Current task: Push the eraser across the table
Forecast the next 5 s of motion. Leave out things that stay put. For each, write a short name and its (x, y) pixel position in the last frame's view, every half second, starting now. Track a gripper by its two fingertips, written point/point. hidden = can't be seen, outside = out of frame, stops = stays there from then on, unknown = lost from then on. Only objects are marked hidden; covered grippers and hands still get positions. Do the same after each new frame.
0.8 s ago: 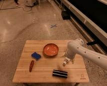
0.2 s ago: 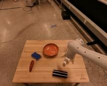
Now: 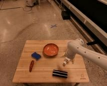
black eraser with white stripes: (60, 74) (60, 74) (60, 74) (60, 74) (60, 74) (60, 74) (60, 74) (60, 74) (60, 74) (57, 73) (53, 73)
robot's right gripper: (71, 62)/(60, 57) (71, 62)/(60, 57) (71, 62)/(60, 57) (74, 63)/(63, 57) (79, 68)/(68, 61) (84, 75)/(73, 67) (86, 80)/(73, 73) (84, 81)/(71, 75) (81, 81)/(68, 75) (77, 80)/(64, 75) (72, 78)/(60, 74)

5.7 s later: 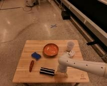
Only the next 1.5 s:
black eraser with white stripes: (47, 72) (43, 71) (41, 72) (40, 72)
robot's right gripper: (65, 75)/(54, 73) (62, 74)/(50, 72) (59, 74)/(47, 73) (60, 70)/(49, 69)

